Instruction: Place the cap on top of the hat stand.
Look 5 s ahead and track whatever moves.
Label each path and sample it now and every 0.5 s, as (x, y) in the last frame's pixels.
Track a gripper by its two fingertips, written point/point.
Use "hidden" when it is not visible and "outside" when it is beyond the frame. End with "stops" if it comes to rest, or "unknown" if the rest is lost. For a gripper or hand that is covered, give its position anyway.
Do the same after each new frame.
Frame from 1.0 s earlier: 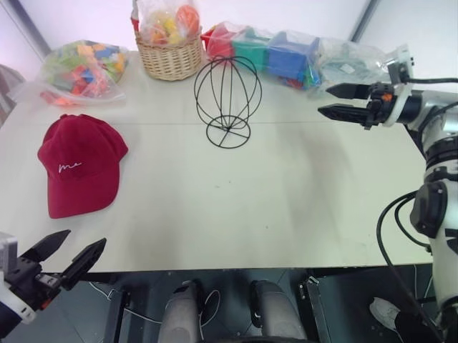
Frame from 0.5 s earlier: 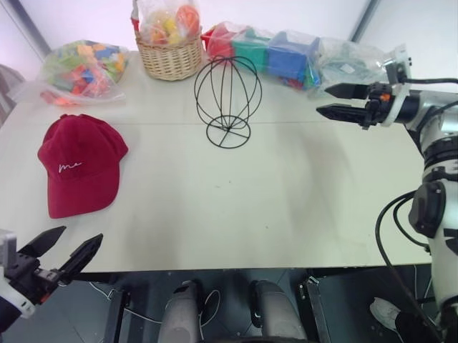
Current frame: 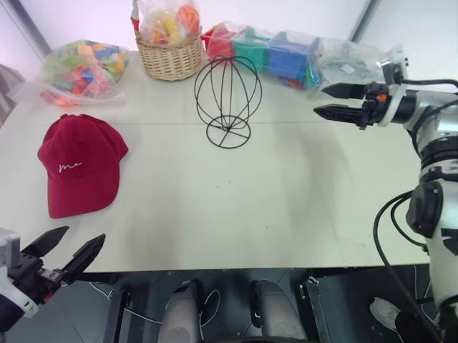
red baseball cap: (81, 166) (81, 166) (81, 166) (82, 165) (85, 164) (99, 163) (99, 162) (101, 132) (121, 26) (206, 43) (241, 68)
left gripper: (69, 227)/(105, 234) (55, 218)/(96, 228) (23, 218)/(61, 240) (22, 213)/(47, 244) (52, 197)/(69, 222) (69, 183)/(89, 205) (102, 186)/(101, 196) (104, 158)/(103, 164) (123, 63)/(124, 69) (208, 76)/(207, 81) (245, 98)/(244, 103)
right gripper: (321, 89)/(313, 110) (303, 92)/(300, 114) (281, 108)/(287, 134) (279, 105)/(285, 132) (285, 99)/(291, 124) (288, 104)/(294, 131) (288, 103)/(293, 130) (296, 97)/(297, 122) (331, 77)/(324, 100) (356, 77)/(347, 100) (366, 77)/(355, 99)

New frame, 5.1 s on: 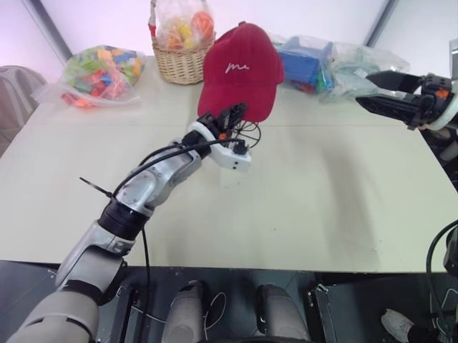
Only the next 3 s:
red baseball cap: (241, 74) (240, 89) (240, 96) (240, 97) (239, 96) stops
left gripper: (247, 104)/(245, 109) (250, 122)/(248, 127) (250, 131)/(248, 136) (249, 130)/(246, 141) (248, 125)/(244, 149) (223, 120)/(224, 149) (123, 131)/(158, 159)
right gripper: (366, 77)/(355, 99) (363, 77)/(353, 98) (361, 79)/(351, 100) (360, 79)/(350, 100) (358, 79)/(348, 100) (357, 80)/(346, 101) (364, 95)/(354, 112)

